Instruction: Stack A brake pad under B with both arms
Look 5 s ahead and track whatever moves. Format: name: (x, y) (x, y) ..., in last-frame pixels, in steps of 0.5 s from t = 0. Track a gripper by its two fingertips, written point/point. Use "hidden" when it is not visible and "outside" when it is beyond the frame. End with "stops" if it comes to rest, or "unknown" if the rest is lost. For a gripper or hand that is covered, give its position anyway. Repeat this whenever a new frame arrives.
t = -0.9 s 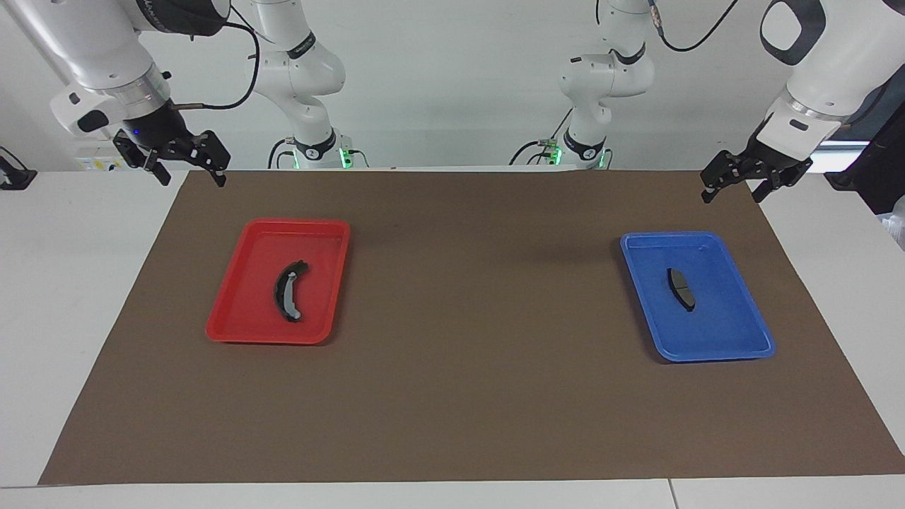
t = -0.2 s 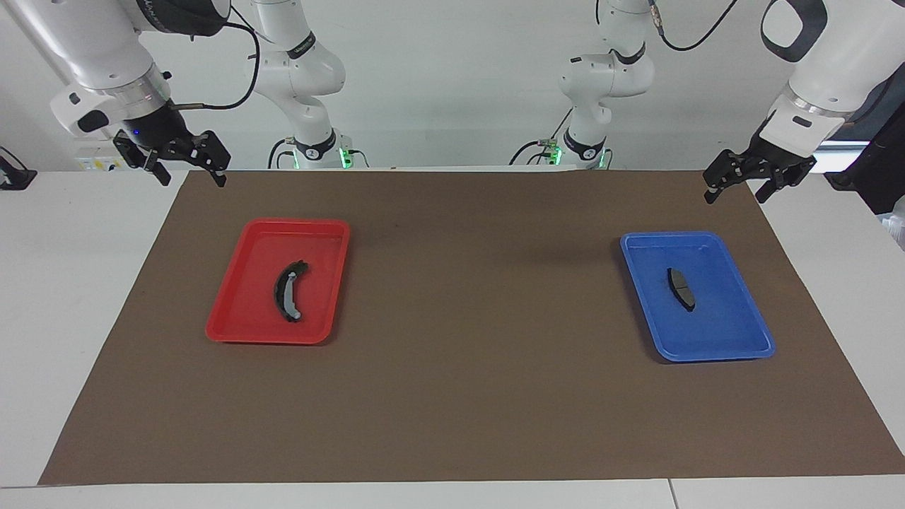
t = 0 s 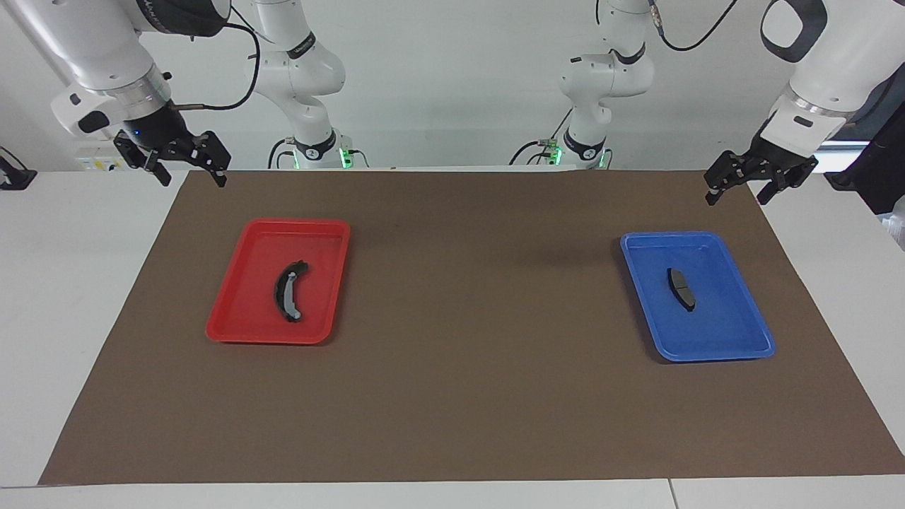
curved brake pad with grey stripe: (290, 291) (290, 291) (290, 291) (290, 291) (285, 292) (268, 272) (254, 244) (252, 233) stops
small dark brake pad: (680, 288) (680, 288) (680, 288) (680, 288) (680, 288) (680, 288) (681, 289) (686, 286) (655, 281) (565, 288) (509, 299)
robot's left gripper: (715, 200)/(763, 199) (708, 229)/(754, 228) (691, 280)/(731, 277) (677, 294)/(713, 291) (673, 294)/(702, 291) (672, 293)/(699, 290) (676, 293)/(695, 291) (679, 292)/(693, 291) (677, 279)/(692, 278) (553, 290)/(568, 289) (498, 303)/(513, 302)
robot's right gripper: (168, 182)/(219, 183) (189, 216)/(237, 216) (252, 280)/(291, 278) (260, 291)/(297, 290) (267, 292)/(293, 291) (269, 287)/(287, 286) (237, 231)/(258, 230) stops

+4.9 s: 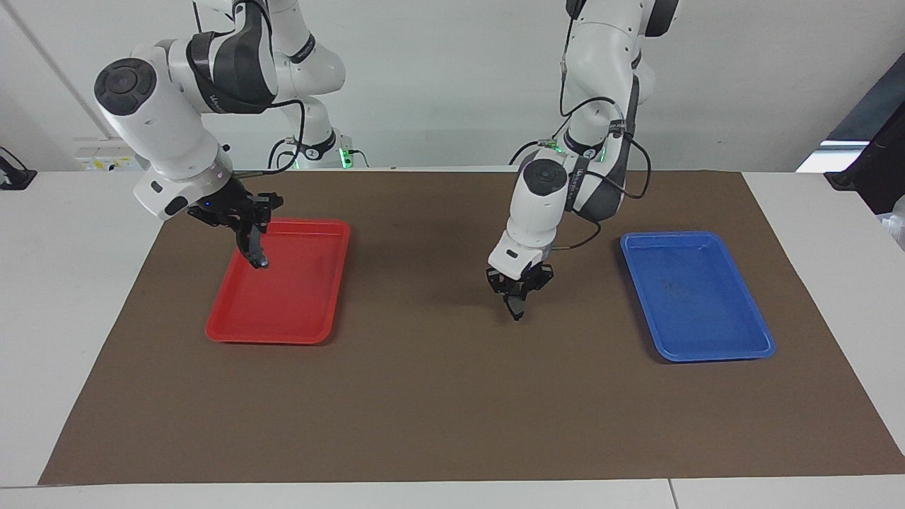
curved brake pad with grey stripe: (252, 235) (252, 235) (259, 240) (391, 258) (468, 281) (489, 291) (492, 292) stops
small dark brake pad: (513, 298) (493, 303) stops
robot's left gripper: (504, 300)/(519, 299) (485, 304)/(500, 303) (494, 307)/(532, 303) (599, 286)/(641, 282) (679, 245)/(723, 244) (701, 211)/(746, 209) (713, 207)/(758, 206) stops
robot's right gripper: (241, 231)/(262, 230) (241, 231)/(262, 230) (245, 235)/(266, 234) (384, 252)/(404, 250) (459, 288)/(476, 286) (474, 293)/(491, 291) (479, 294)/(496, 292) (477, 298)/(493, 296) (473, 298)/(498, 294) (388, 272)/(433, 275) (197, 185)/(246, 189)

